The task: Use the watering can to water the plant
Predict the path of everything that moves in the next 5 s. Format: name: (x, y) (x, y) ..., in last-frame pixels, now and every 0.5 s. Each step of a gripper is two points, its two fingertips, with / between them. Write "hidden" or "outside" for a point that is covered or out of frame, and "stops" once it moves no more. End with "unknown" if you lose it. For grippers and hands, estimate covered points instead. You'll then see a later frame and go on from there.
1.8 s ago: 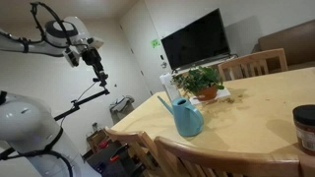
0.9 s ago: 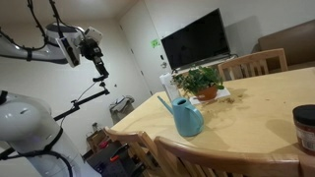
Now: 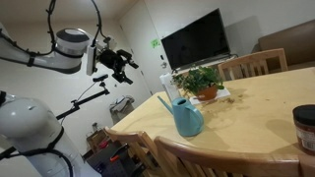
gripper: (137, 68)/(132, 83) (142, 70)/(135, 83) (145, 59)/(140, 77) (156, 43)/(155, 67) (173, 64)/(166, 85) (181, 78)/(172, 96) (181, 77)/(172, 95) (188, 95)/(175, 111) (194, 103)/(180, 116) (200, 98)/(187, 111) (204, 97)/(192, 111)

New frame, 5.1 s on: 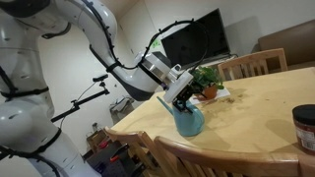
gripper: (205, 98)/(192, 111) (208, 79)/(201, 96) (201, 67)/(199, 83) (189, 65)/(191, 80) (183, 71)/(184, 87) (181, 79)/(180, 98) (185, 85)/(182, 104) (190, 88)/(186, 106) (191, 88)/(187, 106) (191, 89)/(187, 107) (193, 93)/(188, 110)

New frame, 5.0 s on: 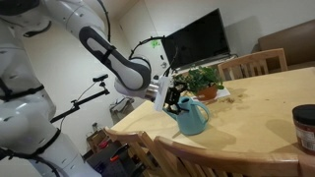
blue watering can: (189, 117) (186, 112) stops
gripper: (193, 93)/(188, 110) (188, 85)/(185, 101) (191, 84)/(187, 100) (199, 86)/(194, 101) (205, 91)/(199, 105) (208, 95)/(202, 109) (208, 92)/(201, 106) (206, 94)/(198, 108) (204, 93)/(195, 106) (206, 96)/(197, 108) (208, 105)/(204, 110)

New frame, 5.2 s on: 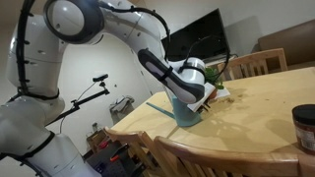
gripper: (208, 107)/(206, 110) (209, 106)/(204, 112) (211, 102)/(201, 114) (211, 97)/(201, 109) (207, 95)/(197, 107) (207, 96)/(197, 108) (207, 97)/(196, 108) (206, 97)/(196, 109) (204, 92)/(194, 103) (203, 95)/(192, 106) (204, 100)/(193, 110)

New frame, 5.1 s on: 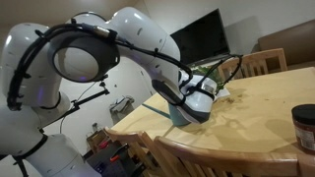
gripper: (204, 100)/(193, 110) (203, 103)/(198, 108) (200, 106)/(200, 106) (207, 111)/(201, 115) (189, 106)/(179, 115) (186, 98)/(175, 108) (194, 91)/(185, 104) (189, 87)/(181, 100) (189, 87)/(184, 100) (191, 90)/(186, 103) (190, 90)/(186, 103)

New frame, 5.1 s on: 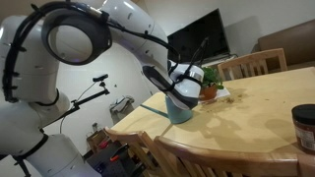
blue watering can: (178, 109) (177, 109) (177, 109) (177, 109) (177, 109) (177, 109) (177, 109) (177, 109) (178, 108) (185, 106) (192, 102)
gripper: (189, 90)/(186, 103) (189, 90)/(185, 101) (190, 93)/(188, 97) (189, 95)/(189, 96) (191, 91)/(189, 99) (190, 88)/(186, 100) (190, 87)/(186, 99) (189, 88)/(187, 97) (188, 93)/(188, 95) (194, 91)/(194, 92) (212, 84)/(211, 85)

